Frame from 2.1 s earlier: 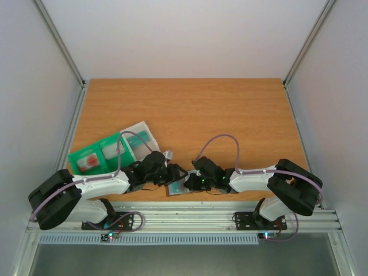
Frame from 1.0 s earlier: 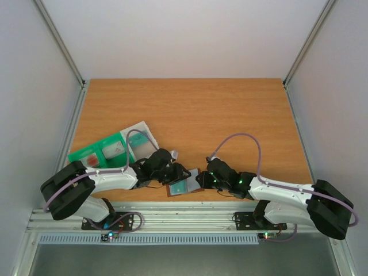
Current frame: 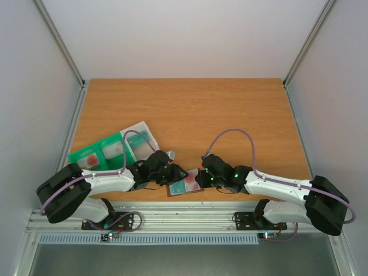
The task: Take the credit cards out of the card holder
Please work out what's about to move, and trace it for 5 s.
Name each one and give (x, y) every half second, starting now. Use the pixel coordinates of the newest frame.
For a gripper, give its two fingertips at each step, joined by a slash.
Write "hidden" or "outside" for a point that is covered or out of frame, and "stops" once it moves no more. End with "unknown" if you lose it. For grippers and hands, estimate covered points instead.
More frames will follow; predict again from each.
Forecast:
red and white card: (191, 181) (190, 181) (189, 180) (189, 180) (188, 179) (181, 180) (174, 181) (179, 192) (183, 198) (182, 192) (177, 167)
robot's left gripper: (183, 177)/(188, 175) (181, 180)/(186, 178) (179, 179)/(185, 177) (180, 178)/(184, 176) (184, 176)/(184, 176) (178, 178)/(178, 178) (168, 176)/(168, 176) (175, 187)/(175, 187) (180, 191)/(180, 191) (173, 180)/(177, 182) (154, 166)/(164, 164)
robot's right gripper: (195, 178)/(198, 176) (194, 182)/(196, 181) (194, 182)/(195, 181) (194, 182)/(195, 181) (194, 181)/(195, 181) (194, 181)/(196, 181) (194, 179)/(197, 178) (191, 187)/(194, 178) (187, 197)/(189, 186) (186, 191)/(186, 191) (182, 166)/(182, 166)

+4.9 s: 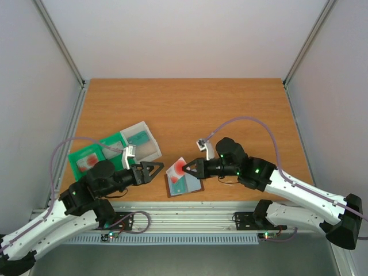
red and white card: (177, 170) (176, 157) (176, 147) (175, 145) (170, 147) (152, 150) (125, 149) (114, 152) (98, 157) (87, 159) (87, 157)
robot's left gripper: (155, 166)/(164, 165) (158, 160)/(164, 158) (167, 157)/(173, 154) (168, 155)/(169, 154) (164, 155)/(164, 155) (146, 157)/(146, 157) (126, 154)/(126, 154) (114, 155)/(114, 155) (97, 157)/(97, 157) (85, 154)/(85, 154) (87, 153)/(87, 153)
robot's right gripper: (182, 168)/(182, 168) (182, 153)/(182, 153) (181, 149)/(181, 149) (181, 146)/(181, 146) (179, 149)/(181, 149) (177, 156)/(188, 152) (178, 162)/(190, 156) (179, 165)/(193, 158) (182, 165)/(196, 156) (183, 163)/(198, 155) (186, 158)/(201, 152)

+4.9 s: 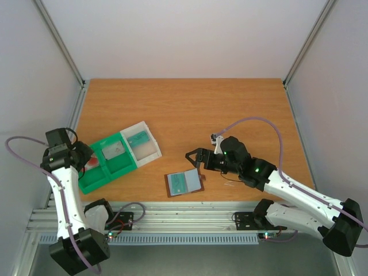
robot's left gripper: (86, 154)/(86, 154) (86, 152)/(86, 152) (84, 152)/(84, 152) (87, 153)/(87, 153) (87, 153)/(88, 153) (84, 156)/(86, 154) (83, 157)/(86, 154) (82, 156)/(85, 153) (78, 154)/(83, 149) (76, 150)/(85, 140) (86, 144)/(100, 129)
robot's right gripper: (185, 159)/(200, 153) (194, 154)/(208, 150) (195, 155)/(210, 151) (196, 155)/(210, 152) (196, 154)/(210, 151) (196, 154)/(210, 151) (196, 154)/(210, 150) (196, 153)/(211, 150) (196, 153)/(211, 150) (194, 153)/(209, 151) (191, 155)/(204, 154)

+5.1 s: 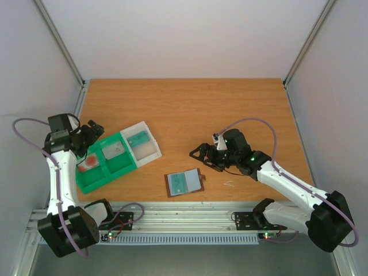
robot's left gripper: (89, 143)/(103, 128) (104, 143)/(115, 131) (122, 147)/(131, 140) (139, 161)/(145, 158) (155, 173)/(159, 172) (167, 179)/(168, 179) stops
robot's right gripper: (189, 158)/(203, 156) (184, 168)/(194, 166) (178, 179)/(182, 177) (176, 177)/(178, 176) (181, 179)/(184, 178) stops

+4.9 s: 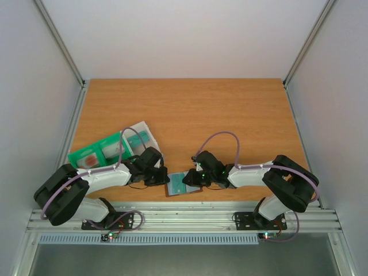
teal VIP card: (179, 183) (181, 183) (190, 180) (188, 173) (185, 173) (182, 174) (178, 176) (176, 186) (174, 189) (171, 179) (164, 164)
robot's left gripper: (169, 181)/(169, 181) (168, 180)/(168, 180) (166, 176)/(171, 176) (166, 168)/(175, 165) (173, 165)/(176, 162) (177, 163)/(177, 163) (177, 172)/(177, 172) (175, 182)/(175, 182) (173, 184)/(174, 184) (159, 168)/(164, 170) (154, 169)/(158, 168)
robot's right gripper: (182, 180)/(184, 179) (186, 178)/(186, 178) (193, 175)/(193, 175) (193, 169)/(193, 169) (188, 162)/(188, 162) (187, 167)/(188, 166) (191, 173)/(193, 167) (186, 184)/(188, 177) (180, 181)/(180, 181) (178, 175)/(178, 175) (169, 158)/(169, 158)

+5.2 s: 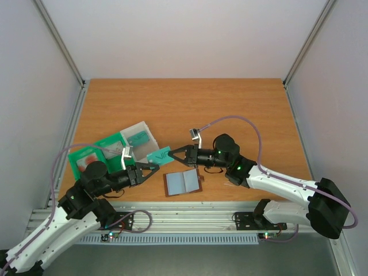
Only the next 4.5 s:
teal VIP card: (160, 156) (162, 156) (160, 158) (149, 152) (141, 147) (139, 141) (138, 139) hidden hidden (138, 139)
robot's left gripper: (157, 169)/(160, 167) (158, 166)/(158, 166) (156, 168)/(156, 168) (147, 164)/(147, 164) (140, 154)/(140, 154) (140, 142)/(140, 142) (141, 141)/(141, 141) (142, 139)/(142, 139) (140, 140)/(141, 140) (139, 142)/(140, 142)
robot's right gripper: (169, 154)/(169, 154) (172, 153)/(172, 153) (176, 159)/(180, 157) (186, 166)/(199, 159) (190, 171)/(204, 163) (188, 174)/(201, 166) (188, 174)/(201, 166) stops

